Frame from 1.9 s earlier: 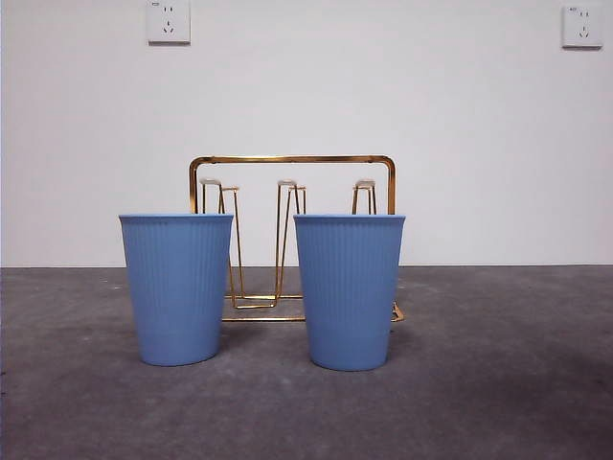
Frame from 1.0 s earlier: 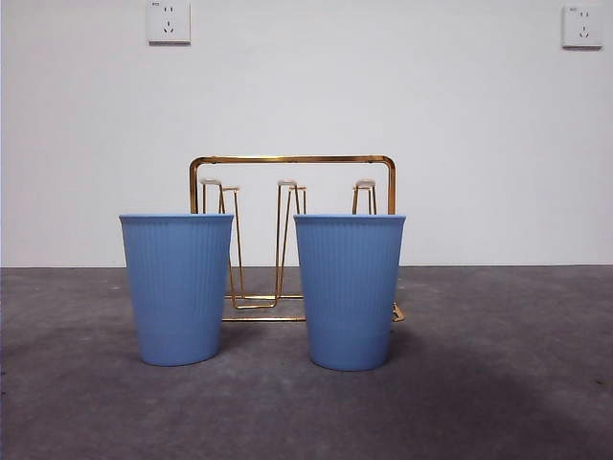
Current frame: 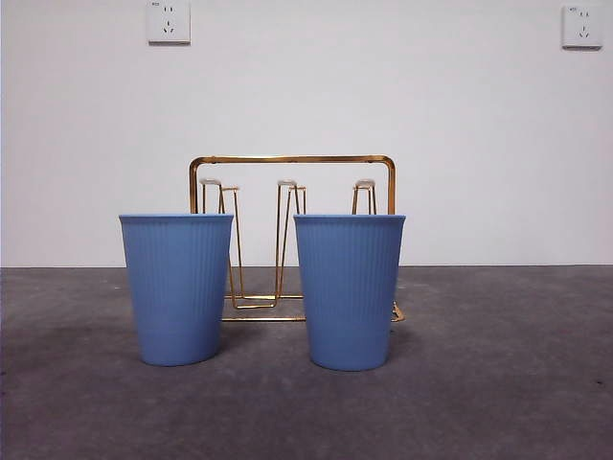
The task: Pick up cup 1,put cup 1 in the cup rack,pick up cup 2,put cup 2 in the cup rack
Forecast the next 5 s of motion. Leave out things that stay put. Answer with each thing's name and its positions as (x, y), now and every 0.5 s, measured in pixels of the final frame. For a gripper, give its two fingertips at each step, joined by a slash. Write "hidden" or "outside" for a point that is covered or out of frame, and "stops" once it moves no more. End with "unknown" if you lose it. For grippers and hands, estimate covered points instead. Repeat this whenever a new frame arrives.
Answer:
blue ribbed cup: (350, 289) (350, 289) (350, 289) (352, 258) (361, 120) hidden hidden hidden hidden hidden hidden
right gripper: outside outside (389, 99)/(479, 152) (345, 199)/(426, 215) (385, 90)/(418, 98) outside outside outside outside outside outside

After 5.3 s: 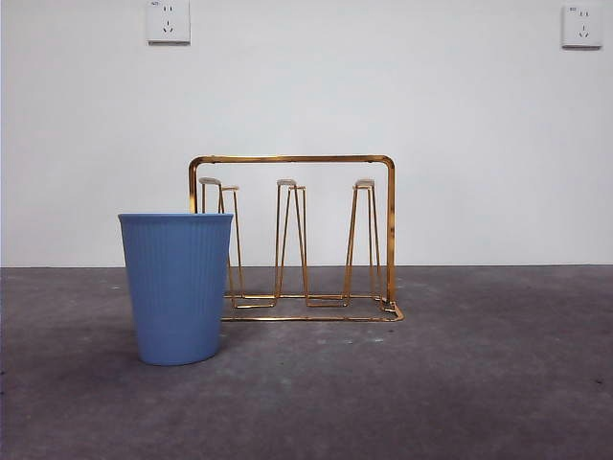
blue ribbed cup: hidden hidden hidden hidden (383, 58) (369, 116) (367, 151) (368, 183) (367, 218) (370, 234) (369, 233)
left gripper: outside outside outside outside (350, 59)/(418, 43) (341, 119)/(402, 112) (338, 154)/(399, 149) (340, 183)/(400, 181) (339, 218)/(398, 218) (341, 233)/(401, 231) (340, 279)/(420, 277)

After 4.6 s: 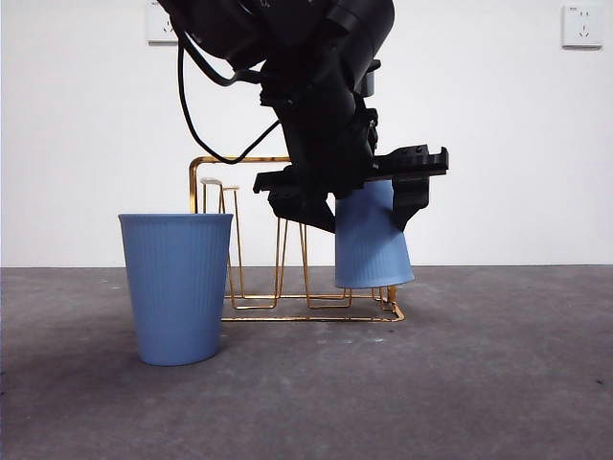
blue ribbed cup: (177, 287) (177, 287) (177, 287) (177, 287) (177, 287) (177, 287) (179, 287) (179, 284) (175, 168) hidden hidden
left gripper: (342, 234)/(401, 231) (340, 293)/(425, 290) (374, 206)/(481, 171) outside outside outside outside outside outside outside outside
right gripper: outside outside outside outside outside (204, 148)/(289, 189) (186, 226)/(255, 254) (210, 257)/(229, 266) (219, 167)/(225, 171) outside outside

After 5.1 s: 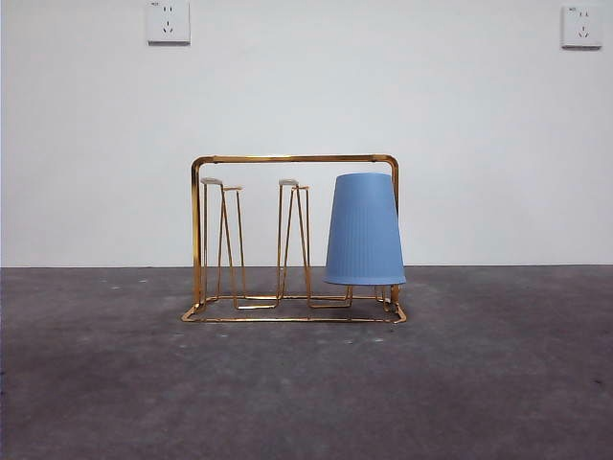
blue ribbed cup: hidden hidden hidden hidden hidden hidden hidden hidden (192, 36) (199, 86) (202, 123)
left gripper: outside outside outside outside outside outside outside outside (160, 46)/(234, 37) (172, 100)/(238, 93) (175, 137)/(238, 132)

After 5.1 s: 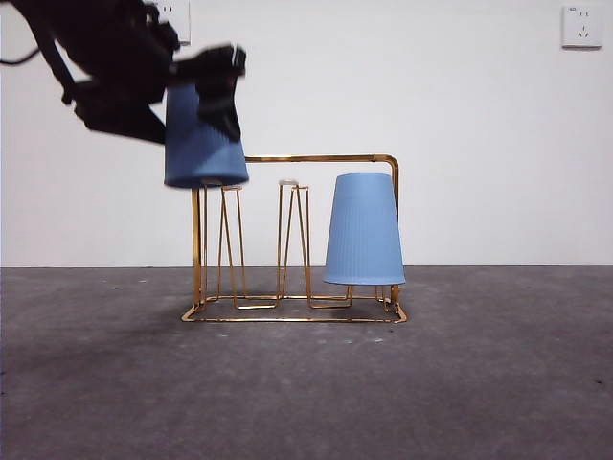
blue ribbed cup: (203, 132) (214, 189) (214, 229) stops
left gripper: (176, 147)/(239, 142) (188, 200)/(248, 200) (190, 241)/(250, 245) (184, 255)/(249, 259) (142, 258)/(227, 251) (79, 182)/(171, 151) outside outside outside outside outside

